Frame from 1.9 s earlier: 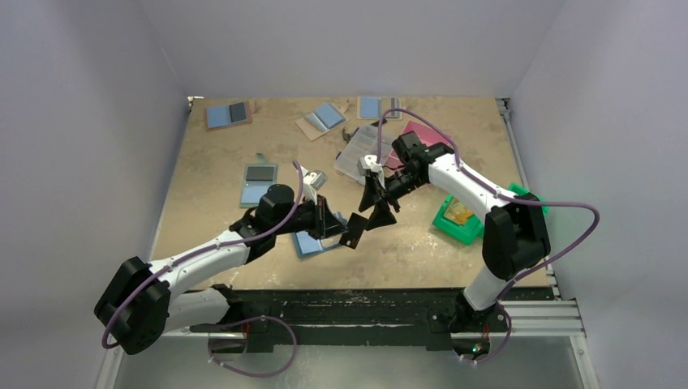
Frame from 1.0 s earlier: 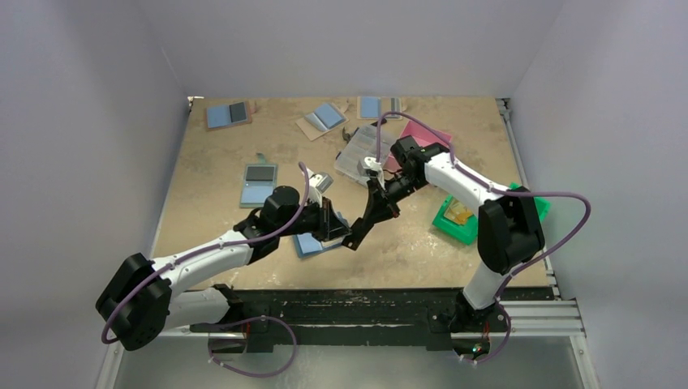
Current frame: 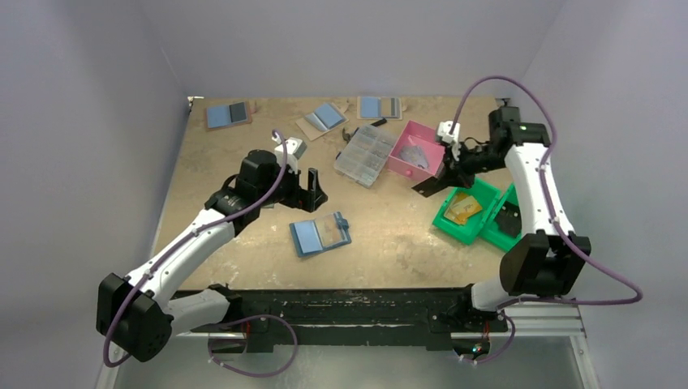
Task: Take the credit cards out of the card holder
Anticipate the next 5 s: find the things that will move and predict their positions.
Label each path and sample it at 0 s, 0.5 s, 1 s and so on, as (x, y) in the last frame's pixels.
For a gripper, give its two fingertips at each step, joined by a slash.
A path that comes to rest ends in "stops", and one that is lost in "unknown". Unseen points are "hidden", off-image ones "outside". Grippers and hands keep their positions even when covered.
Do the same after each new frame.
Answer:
black card: (430, 186) (472, 190) (486, 191) (506, 196) (521, 211) (513, 217) stops
robot's left gripper: (300, 187)/(326, 197) (281, 192)/(309, 201) (279, 191)/(307, 199) (277, 190)/(305, 198) (274, 191)/(303, 198) (272, 192)/(301, 199) (271, 192)/(300, 199) (271, 192)/(301, 199) (285, 198)/(311, 203) (297, 206)/(315, 203) (301, 212)/(313, 206)
robot's right gripper: (436, 183)/(436, 182) (477, 187)/(477, 186) (490, 189)/(490, 188) (508, 194)/(509, 193) (526, 208)/(527, 208) (518, 213)/(518, 213) (512, 215)/(514, 212) (522, 194)/(530, 186) (463, 181)/(475, 163) (423, 205)/(427, 174) (421, 202)/(423, 180)

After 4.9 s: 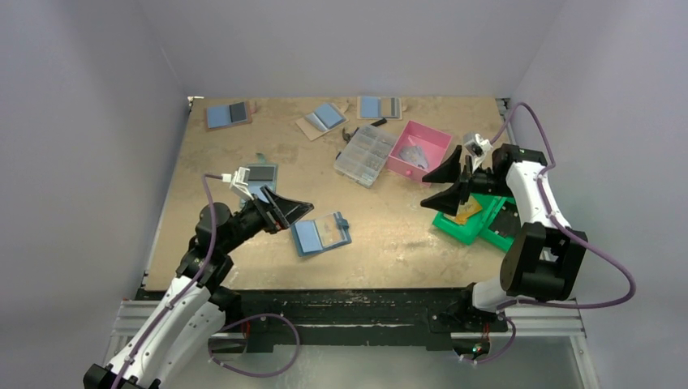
robot's left gripper: (299, 209)/(312, 205) (305, 215)/(317, 210) (310, 213)/(322, 207) (306, 213)/(320, 203) (317, 227)/(334, 221) (320, 229)/(334, 227) (320, 235)/(336, 233) (325, 232)/(341, 230) (328, 232)/(336, 230) (323, 232)/(325, 231) (311, 234)/(321, 233)
robot's right gripper: (422, 200)/(423, 178) (425, 201)/(426, 185) (415, 203)/(413, 190) (399, 214)/(397, 195) (364, 213)/(373, 194) (362, 214)/(372, 201) (362, 214)/(372, 202) (363, 214)/(373, 202) (363, 214)/(373, 202) (363, 215)/(373, 202) (357, 225)/(364, 212)

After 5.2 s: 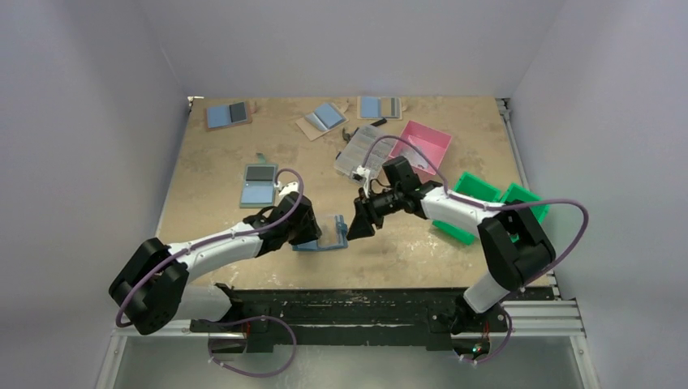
robot's left gripper: (310, 234)/(320, 232) (316, 238)/(321, 237) (321, 235)/(324, 235) (321, 234)/(324, 234) (321, 234)/(324, 234) (321, 234)/(324, 234) (321, 235)/(324, 234) (323, 235)/(325, 235) (326, 240)/(328, 240) (319, 243)/(328, 240) (319, 244)/(327, 239)
robot's right gripper: (347, 237)/(349, 230) (335, 236)/(338, 233) (335, 235)/(341, 233) (334, 233)/(342, 229) (334, 232)/(343, 227) (333, 232)/(343, 226) (333, 231)/(343, 226) (334, 231)/(342, 227) (333, 235)/(337, 233) (339, 233)/(341, 232) (338, 233)/(342, 232)

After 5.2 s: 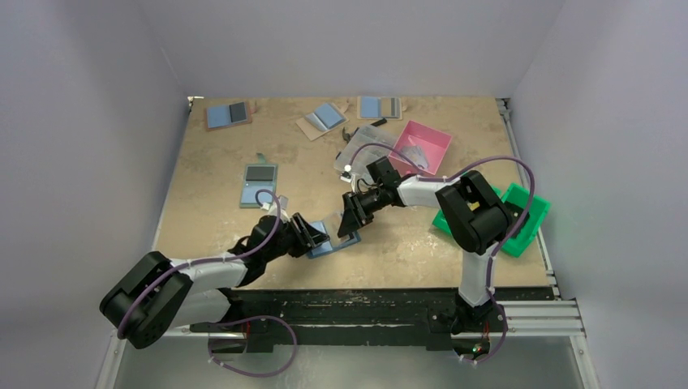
gold card: (338, 230) (333, 227) (331, 226) (329, 226) (328, 226) (326, 228) (323, 234) (322, 236) (321, 237) (321, 234) (321, 230)
robot's right gripper: (338, 235)/(342, 233) (337, 235)/(339, 234) (336, 234)/(337, 234) (336, 234)/(338, 234) (335, 235)/(337, 235) (333, 238)/(334, 238) (333, 241)/(334, 241) (335, 239)/(336, 239) (340, 235)/(342, 234) (339, 226)/(341, 219) (334, 238)/(337, 234)

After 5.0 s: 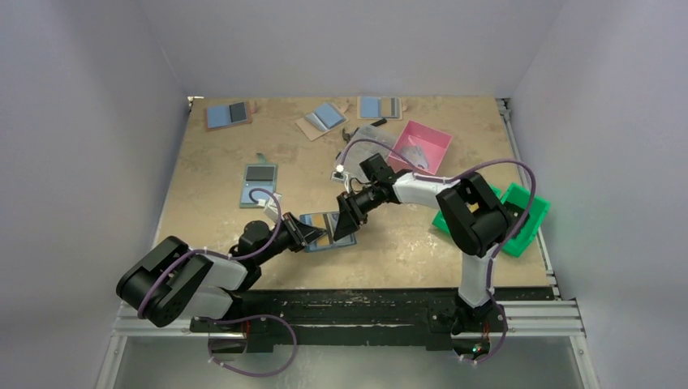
blue card holder: (328, 231) (328, 229) (332, 228) (332, 229) (333, 231) (334, 235) (335, 240) stops
gold card: (321, 230) (326, 228) (328, 227) (328, 228) (329, 231) (334, 234) (340, 233) (347, 226) (359, 216) (395, 197) (442, 197)
robot's left gripper: (325, 230)/(326, 230) (331, 228)/(331, 228) (332, 228)/(332, 228) (327, 228)/(328, 228) (325, 229)/(325, 229) (323, 233)/(324, 233) (319, 242)/(320, 242) (319, 243)/(319, 242) (319, 243)/(320, 240) (318, 239)/(319, 237) (316, 237)/(318, 235)
robot's right gripper: (334, 237)/(337, 234) (338, 229)/(339, 228) (337, 228)/(337, 228) (338, 229)/(338, 229) (339, 230)/(339, 230) (342, 234)/(343, 234) (350, 234)/(350, 234) (357, 228)/(357, 228) (368, 216)/(368, 215) (401, 193)/(401, 193) (453, 187)/(453, 186)

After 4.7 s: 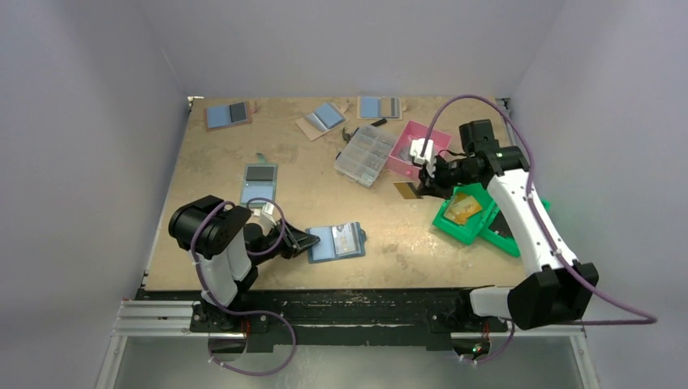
gold card: (407, 190) (460, 201) (464, 205) stops
robot's left gripper: (317, 239)/(319, 237) (314, 235)/(316, 233) (294, 237)/(306, 233) (287, 229)/(309, 224) (284, 232)/(307, 225) (284, 232)/(307, 226) (284, 231)/(307, 225) (284, 231)/(307, 225) (285, 231)/(307, 225) (298, 227)/(316, 222) (299, 224)/(315, 220)
robot's right gripper: (418, 192)/(418, 191) (460, 186)/(460, 186) (471, 188)/(471, 187) (473, 197)/(474, 196) (476, 196)/(476, 195) (475, 208)/(475, 207) (473, 205)/(470, 200) (477, 198)/(473, 189) (456, 209)/(458, 188) (418, 224)/(419, 192) (412, 223)/(413, 196)

